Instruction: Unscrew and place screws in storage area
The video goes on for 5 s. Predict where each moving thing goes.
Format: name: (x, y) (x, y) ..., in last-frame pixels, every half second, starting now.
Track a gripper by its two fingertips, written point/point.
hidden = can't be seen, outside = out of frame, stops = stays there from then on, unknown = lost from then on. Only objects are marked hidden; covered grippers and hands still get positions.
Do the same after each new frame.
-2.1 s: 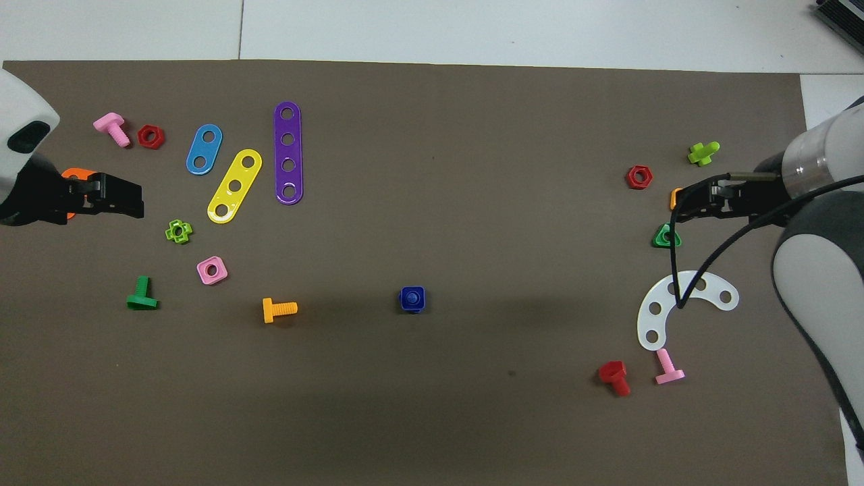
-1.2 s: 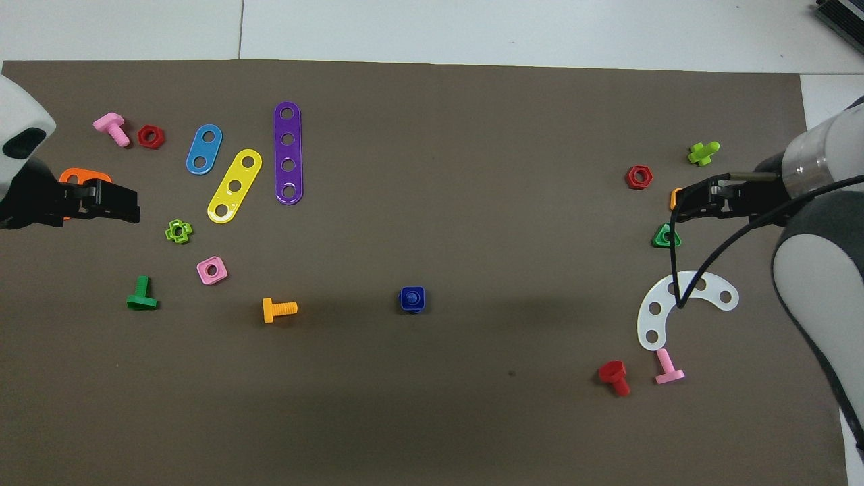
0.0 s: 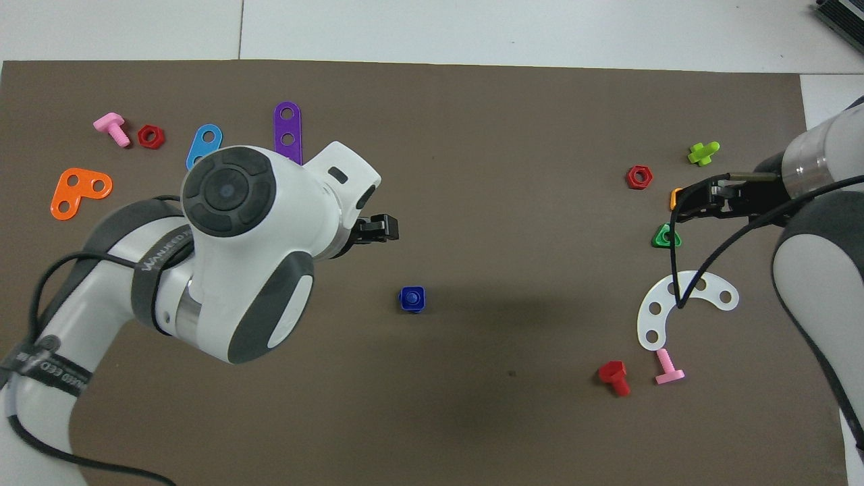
blue square nut: (413, 298) (413, 298) (413, 298) (413, 298) hidden hidden hidden hidden (299, 229) (265, 236) (267, 248)
robot's left gripper: (402, 237)/(348, 244) (439, 267)/(393, 270) (432, 280)/(392, 282) (429, 288)/(393, 286) (426, 290)/(401, 288) (424, 291)/(401, 288) (427, 283)/(403, 281) (393, 243)/(367, 243) (294, 218)/(270, 215) (279, 234)/(257, 229) (278, 239)/(238, 233)
robot's right gripper: (751, 219)/(682, 214) (751, 219)/(682, 214) (751, 219)/(682, 214) (751, 219)/(682, 214) (751, 219)/(682, 214) (751, 219)/(682, 214) (713, 221)/(645, 221) (635, 241)/(570, 242) (540, 278)/(483, 279) (459, 300)/(408, 297) (445, 296)/(399, 294)

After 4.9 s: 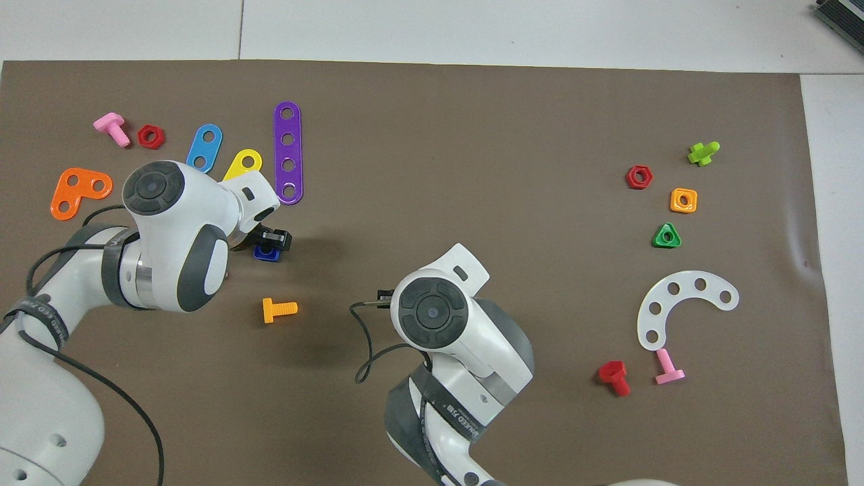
robot's left gripper: (280, 241)/(251, 236) (247, 230)/(200, 227) (183, 225)/(128, 224) (141, 210)/(77, 209) (111, 202)/(40, 200) (102, 234)/(28, 232) (88, 227)/(11, 225) (64, 218)/outside (70, 215)/outside stops
robot's right gripper: (448, 297)/(400, 295) (432, 300)/(395, 299) (419, 293)/(409, 293) (469, 251)/(460, 251) (577, 221)/(568, 220) (613, 228)/(604, 228) (648, 214)/(604, 212) (709, 211)/(647, 206) (778, 185)/(704, 179) (765, 214)/(693, 209) (756, 222)/(685, 219)

